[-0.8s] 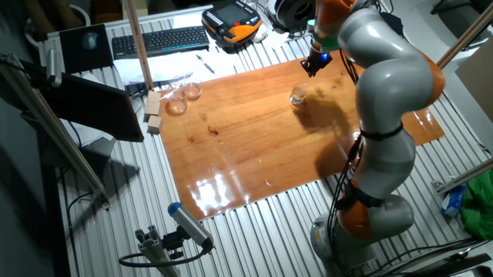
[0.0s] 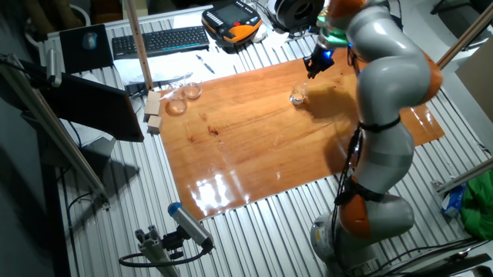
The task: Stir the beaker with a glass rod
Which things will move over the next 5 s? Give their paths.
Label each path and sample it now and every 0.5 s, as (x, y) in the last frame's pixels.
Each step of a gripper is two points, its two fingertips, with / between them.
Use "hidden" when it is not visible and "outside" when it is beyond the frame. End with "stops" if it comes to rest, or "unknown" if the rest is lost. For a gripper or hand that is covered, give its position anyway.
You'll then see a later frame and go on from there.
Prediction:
gripper: (308, 78)/(310, 78) (307, 76)/(310, 76) (308, 78)/(310, 77) (306, 78)/(308, 78) (303, 79)/(305, 78) (299, 78)/(302, 78) (298, 80)/(300, 79) (297, 82)/(300, 81) stops

